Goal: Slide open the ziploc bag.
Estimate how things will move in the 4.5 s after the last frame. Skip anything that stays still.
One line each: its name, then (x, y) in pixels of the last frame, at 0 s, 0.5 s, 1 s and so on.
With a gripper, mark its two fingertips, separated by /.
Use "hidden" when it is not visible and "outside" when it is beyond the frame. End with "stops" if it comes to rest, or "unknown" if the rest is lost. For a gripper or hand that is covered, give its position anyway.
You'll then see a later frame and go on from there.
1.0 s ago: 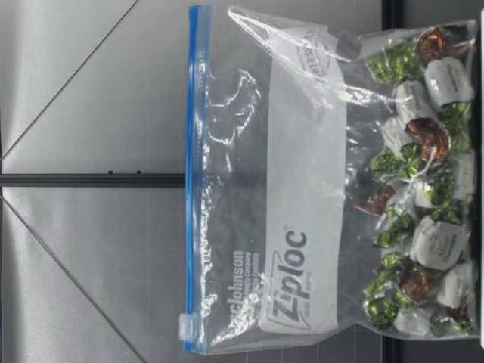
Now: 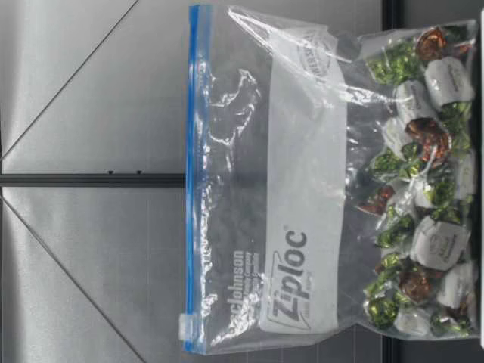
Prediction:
robot's left gripper: outside outside (219, 356)/(205, 361) (213, 358)/(211, 359) (212, 358)/(210, 359) (214, 356)/(212, 357) (234, 361)/outside outside outside (244, 361)/outside
robot's right gripper: outside outside/(34, 196) (90, 297)/(130, 275) (139, 331)/(172, 306) (179, 339)/(203, 315) (197, 299)/(199, 298) (189, 158)/(191, 158) (188, 30)/(190, 33) outside outside/(194, 19)

